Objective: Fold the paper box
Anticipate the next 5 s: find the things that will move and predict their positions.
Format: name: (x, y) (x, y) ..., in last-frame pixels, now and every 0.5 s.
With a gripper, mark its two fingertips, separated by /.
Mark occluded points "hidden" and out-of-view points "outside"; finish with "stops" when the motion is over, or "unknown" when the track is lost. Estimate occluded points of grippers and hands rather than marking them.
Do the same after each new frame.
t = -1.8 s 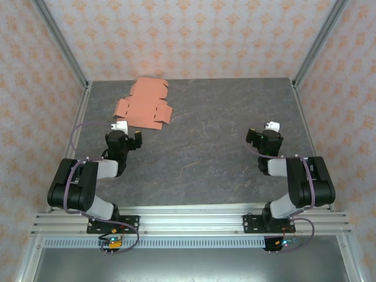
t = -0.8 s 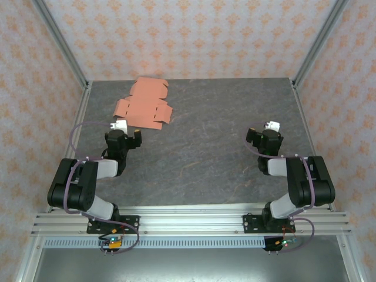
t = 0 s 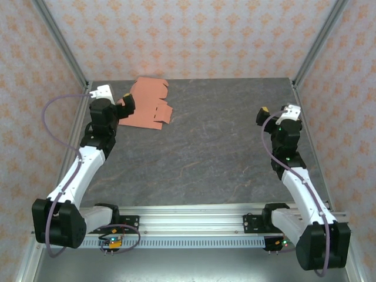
salmon paper box: (145, 105) (145, 105) (148, 106) (168, 117) (192, 130) (193, 131) (195, 130) (197, 127) (199, 123) (205, 96) (203, 110)
robot's left gripper: (103, 101)/(126, 96) (118, 104)/(138, 97) (125, 98)/(142, 93) (154, 124)/(169, 116) (187, 135)/(201, 124) (173, 123)/(190, 118) (176, 134)/(193, 130) (175, 136)/(192, 132) (171, 121)/(188, 114) (151, 112)/(165, 100) (148, 125)/(163, 115)
robot's right gripper: (266, 109)/(289, 115) (269, 116)/(288, 128) (253, 118)/(272, 127) (251, 117)/(269, 127) (235, 122)/(242, 139) (225, 126)/(226, 141) (224, 129)/(224, 143) (224, 132)/(225, 136) (225, 120)/(225, 120) (220, 92)/(220, 92) (182, 129)/(194, 126)

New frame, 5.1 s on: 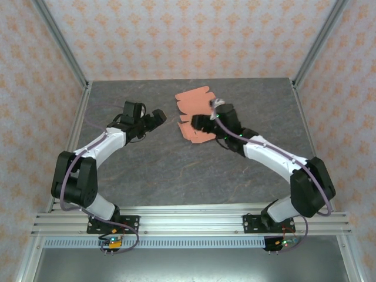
salmon paper box: (203, 116) (203, 116) (203, 116) (211, 112) (212, 111) (203, 110) (199, 129) (202, 147) (203, 149) (203, 152) (204, 154)
robot's left gripper: (148, 128)/(163, 118) (173, 138)/(185, 132) (183, 132)/(185, 130) (192, 127)/(192, 127) (195, 126)/(196, 124) (174, 112)/(183, 106) (164, 104)/(176, 105) (178, 119)/(186, 125) (190, 127)/(191, 128) (189, 131)/(190, 131) (187, 134)/(192, 136)
robot's right gripper: (193, 118)/(205, 119) (223, 125)/(231, 136) (222, 125)/(229, 137) (222, 130)/(226, 143) (224, 129)/(224, 130) (224, 119)/(224, 119) (215, 118)/(215, 118) (217, 128)/(217, 128) (217, 126)/(217, 126) (215, 129)/(216, 128) (212, 133)/(212, 133)

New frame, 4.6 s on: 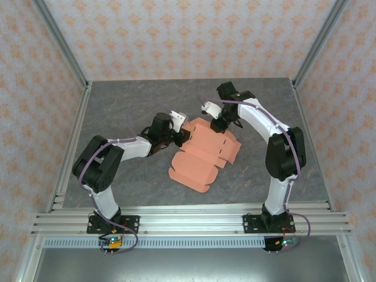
salmon paper box: (203, 153) (205, 154) (206, 155) (207, 152) (207, 150) (207, 148) (206, 148) (206, 143) (205, 140) (204, 136) (205, 136)
robot's left gripper: (190, 132)/(191, 133) (184, 133)/(191, 135) (176, 131)/(183, 133) (179, 139)/(180, 140) (179, 138)/(179, 138) (178, 135)/(178, 135) (176, 136)/(176, 136) (170, 130)/(179, 133) (159, 137)/(168, 139) (173, 136)/(180, 139) (181, 137)/(185, 139)
robot's right gripper: (214, 129)/(215, 128) (212, 133)/(212, 133) (209, 129)/(209, 129) (207, 131)/(207, 130) (204, 113)/(217, 106) (208, 114)/(214, 130) (209, 118)/(209, 123) (206, 114)/(206, 115) (201, 114)/(201, 115) stops

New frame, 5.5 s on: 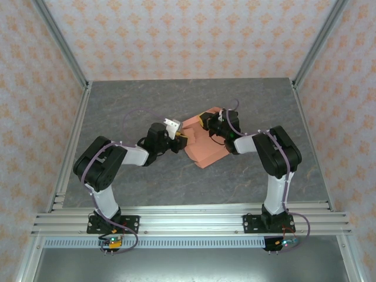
salmon paper box: (204, 137) (203, 140) (199, 142) (196, 145) (196, 148) (194, 152) (193, 154) (196, 153) (190, 149) (189, 148) (186, 148)
robot's left gripper: (182, 135)/(187, 138) (182, 133)/(188, 136) (182, 130)/(185, 131) (185, 131)/(186, 131) (184, 132)/(185, 133) (184, 136)/(185, 137) (184, 136)/(186, 137) (188, 136)/(189, 137) (179, 133)/(180, 133) stops
robot's right gripper: (198, 116)/(198, 117) (201, 118)/(201, 119) (202, 119)/(202, 120) (200, 123)/(201, 130) (205, 113)/(210, 123) (193, 130)/(204, 131) (192, 135)/(198, 135) (201, 134)/(211, 132) (223, 134)/(233, 128) (209, 146)/(212, 138) (201, 143)/(206, 136)

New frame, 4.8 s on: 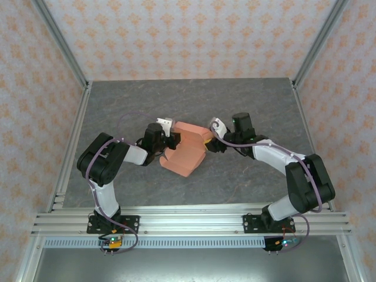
salmon paper box: (187, 148) (186, 148) (185, 149) (183, 149) (188, 147) (192, 143) stops
robot's right gripper: (204, 143)/(207, 137) (204, 148)/(208, 138) (210, 151)/(213, 140) (203, 148)/(205, 142) (198, 140)/(204, 135) (205, 124)/(209, 123) (206, 122)/(208, 122) (197, 127)/(209, 125) (202, 126)/(213, 121) (204, 122)/(209, 120) (206, 116)/(206, 116)

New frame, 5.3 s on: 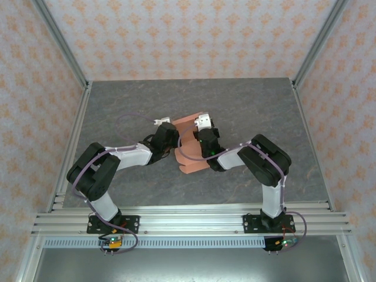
robot's left gripper: (176, 136)/(177, 136) (177, 136)/(177, 136) (177, 136)/(177, 135) (177, 135)/(177, 135) (176, 136)/(177, 136) (180, 137)/(181, 137) (182, 137)/(182, 137) (180, 137)/(181, 137) (180, 135)/(181, 135) (181, 133)/(181, 133) (183, 131)/(184, 131)
robot's right gripper: (202, 119)/(207, 118) (195, 129)/(207, 124) (205, 132)/(216, 124) (201, 126)/(211, 119) (201, 120)/(204, 119) (203, 117)/(211, 115) (202, 119)/(210, 117) (207, 117)/(209, 117) (201, 121)/(214, 117) (216, 119)/(229, 113) (213, 133)/(222, 119)

